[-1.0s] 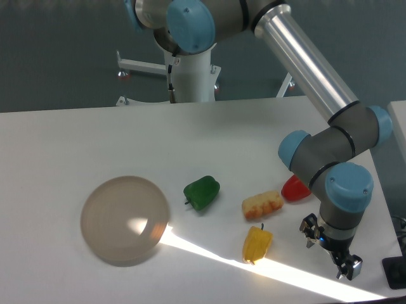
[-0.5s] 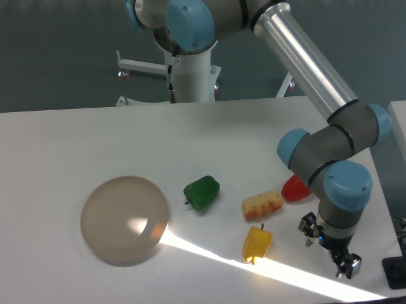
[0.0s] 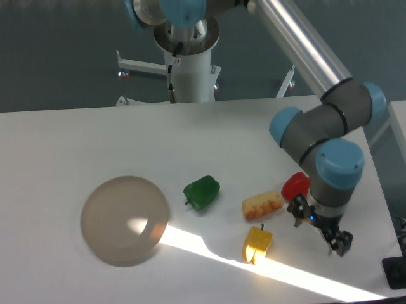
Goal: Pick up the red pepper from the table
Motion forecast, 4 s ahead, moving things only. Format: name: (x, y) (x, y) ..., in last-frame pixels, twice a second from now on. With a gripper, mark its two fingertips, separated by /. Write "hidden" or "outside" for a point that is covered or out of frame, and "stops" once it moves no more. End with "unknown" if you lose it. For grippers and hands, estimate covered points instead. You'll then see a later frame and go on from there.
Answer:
red pepper: (296, 187) (296, 187) (296, 187) (296, 187) (296, 187) (296, 187) (296, 188) (307, 187) (313, 187)
gripper: (329, 252)/(299, 226) (321, 208)/(293, 184) (315, 196)/(293, 171) (312, 197)/(291, 171) (314, 197)/(294, 172) (310, 200)/(291, 174) (306, 195)/(294, 180) (320, 191)/(308, 177) (324, 198)/(312, 183)

